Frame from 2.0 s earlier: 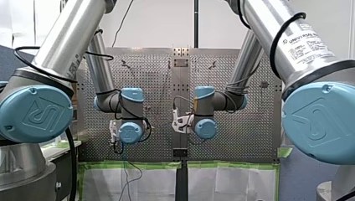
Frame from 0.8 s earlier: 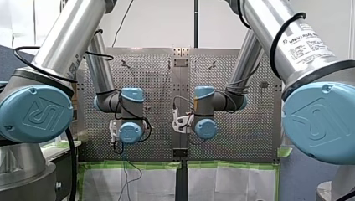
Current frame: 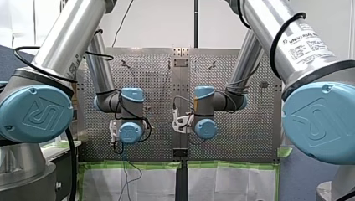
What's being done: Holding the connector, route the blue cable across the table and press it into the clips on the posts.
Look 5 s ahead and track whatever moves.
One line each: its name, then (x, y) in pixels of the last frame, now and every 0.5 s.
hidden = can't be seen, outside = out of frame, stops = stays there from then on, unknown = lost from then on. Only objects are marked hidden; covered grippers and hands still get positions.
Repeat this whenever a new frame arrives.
blue cable with connector: (132, 162) (132, 162) (132, 162) (132, 163) (132, 163) (132, 163) (131, 160) (129, 153) (128, 147) (128, 141) (127, 138)
robot's left gripper: (145, 121) (145, 121) (144, 122) (143, 124) (143, 124) (143, 124) (138, 123) (134, 111) (133, 92) (128, 79) (120, 66)
robot's right gripper: (190, 120) (190, 120) (190, 120) (191, 130) (191, 133) (191, 133) (185, 121) (178, 105) (171, 89) (166, 83) (160, 80)

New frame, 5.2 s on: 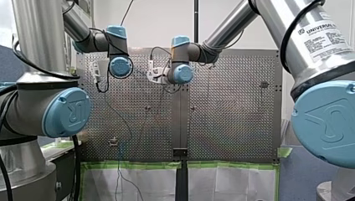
blue cable with connector: (127, 137) (126, 137) (126, 135) (126, 133) (125, 131) stops
robot's left gripper: (118, 64) (119, 67) (117, 64) (113, 62) (111, 62) (110, 61) (110, 63) (112, 67) (112, 69) (111, 72) (112, 73)
robot's right gripper: (159, 79) (157, 79) (154, 77) (151, 67) (147, 64) (147, 57) (147, 50) (148, 56) (150, 56) (148, 58) (149, 69)

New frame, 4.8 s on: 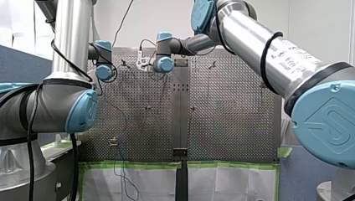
robot's left gripper: (111, 70) (113, 75) (114, 74) (118, 68) (126, 60) (136, 55) (143, 70) (135, 71) (136, 66) stops
robot's right gripper: (148, 67) (150, 71) (151, 72) (153, 76) (155, 76) (158, 77) stops

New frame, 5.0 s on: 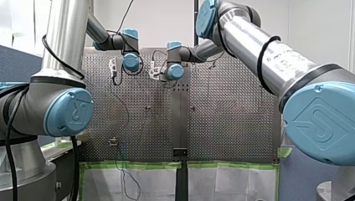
robot's left gripper: (134, 65) (135, 68) (134, 78) (134, 87) (134, 103) (134, 113) (136, 108) stops
robot's right gripper: (161, 78) (161, 80) (165, 85) (163, 91) (163, 103) (166, 109) (165, 107) (166, 107) (169, 106) stops

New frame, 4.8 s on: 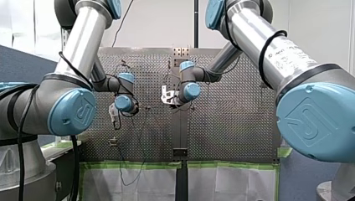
robot's left gripper: (136, 108) (136, 111) (136, 111) (140, 104) (150, 103) (154, 104) (158, 109) (159, 112) (160, 113) (160, 108) (158, 95)
robot's right gripper: (172, 105) (172, 105) (172, 105) (172, 105) (175, 105) (176, 105) (177, 105) (177, 104) (177, 104) (177, 104) (180, 90)

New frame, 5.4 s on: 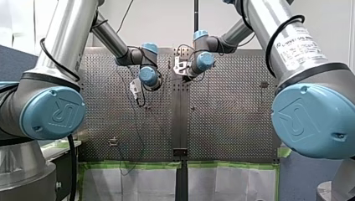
blue cable with connector: (139, 118) (142, 110) (143, 108) (143, 107) (142, 105) (144, 104) stops
robot's left gripper: (157, 84) (155, 70) (158, 58) (159, 63) (161, 68) (159, 68) (159, 68) (161, 66) (161, 59) (169, 53) (181, 56)
robot's right gripper: (184, 79) (185, 62) (185, 57) (185, 60) (190, 61) (193, 61) (193, 61) (194, 62) (194, 62) (198, 60) (199, 59)

